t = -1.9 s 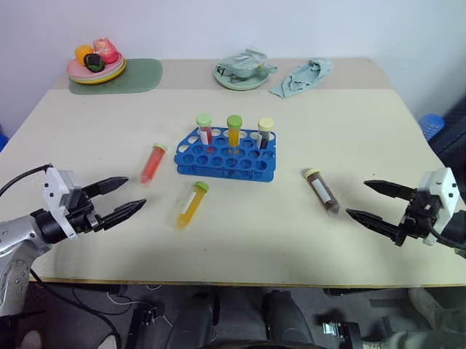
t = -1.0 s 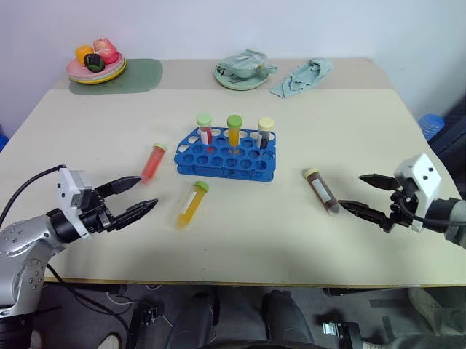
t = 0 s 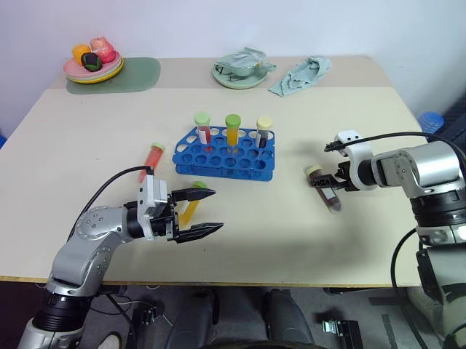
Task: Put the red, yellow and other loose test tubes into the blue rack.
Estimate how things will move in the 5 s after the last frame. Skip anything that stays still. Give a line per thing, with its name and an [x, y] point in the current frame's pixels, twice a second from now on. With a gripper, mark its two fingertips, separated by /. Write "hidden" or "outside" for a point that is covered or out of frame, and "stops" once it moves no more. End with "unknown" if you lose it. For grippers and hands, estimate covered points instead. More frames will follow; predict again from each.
brown test tube with cream cap: [324, 188] [324, 188] [325, 184] [301, 170] [272, 139] [258, 140] [256, 146] [257, 151] [261, 153] [266, 153] [266, 153]
left gripper: [216, 192]/[224, 224] [224, 197]/[231, 229] [227, 197]/[234, 229] [217, 188]/[228, 217] [207, 170]/[221, 193] [196, 160]/[212, 181] [192, 157]/[209, 178] [185, 153]/[206, 170] [172, 165]/[195, 177] [165, 196]/[187, 206] [175, 177]/[193, 186]
right gripper: [331, 173]/[309, 182] [326, 171]/[308, 180] [322, 170]/[308, 176] [298, 155]/[286, 160] [279, 119]/[261, 123] [269, 122]/[250, 125] [266, 129]/[247, 133] [282, 126]/[260, 139] [298, 147]/[280, 171] [293, 184]/[284, 214] [293, 198]/[291, 231]

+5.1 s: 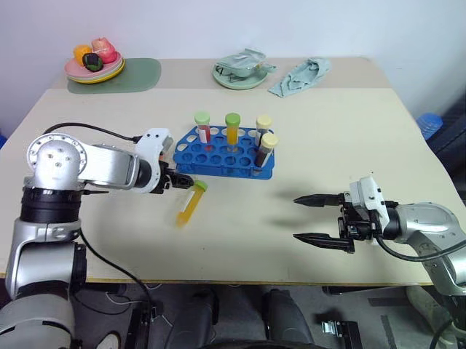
yellow test tube with green cap: [191, 204] [191, 204] [182, 199] [198, 174] [214, 137] [228, 140] [240, 142] [238, 153] [234, 153] [235, 153] [230, 153]
left gripper: [177, 173]/[194, 182] [186, 179]/[203, 190] [183, 181]/[194, 185] [197, 155]/[209, 159] [208, 117]/[226, 125] [222, 124]/[238, 132] [234, 127]/[250, 133] [232, 135]/[253, 148] [181, 108]/[214, 116] [130, 116]/[158, 123] [144, 146]/[167, 155]
right gripper: [293, 201]/[293, 235] [296, 201]/[293, 236] [294, 199]/[291, 233] [293, 193]/[289, 226] [308, 160]/[292, 182] [316, 161]/[299, 185] [316, 161]/[299, 185] [315, 159]/[299, 182] [314, 157]/[296, 180] [303, 159]/[286, 181] [303, 159]/[286, 181]

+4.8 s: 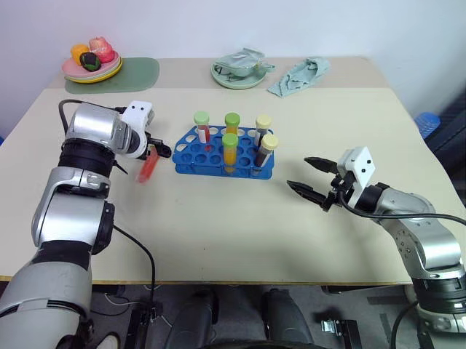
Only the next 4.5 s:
red test tube with light green cap: [149, 162] [148, 162] [146, 159] [181, 127] [208, 127] [208, 134] [207, 142] [203, 149] stops
left gripper: [143, 145]/[170, 154] [145, 148]/[163, 156] [146, 148]/[157, 154] [176, 114]/[194, 119] [203, 113]/[220, 120] [203, 122]/[219, 129] [201, 131]/[217, 137] [195, 140]/[219, 149] [188, 151]/[216, 166] [180, 169]/[202, 191]
right gripper: [304, 159]/[286, 181] [303, 159]/[286, 182] [303, 160]/[285, 182] [306, 162]/[289, 185] [313, 164]/[295, 187] [313, 163]/[295, 186] [313, 161]/[295, 184] [312, 159]/[294, 182] [316, 165]/[299, 187] [345, 183]/[327, 205]

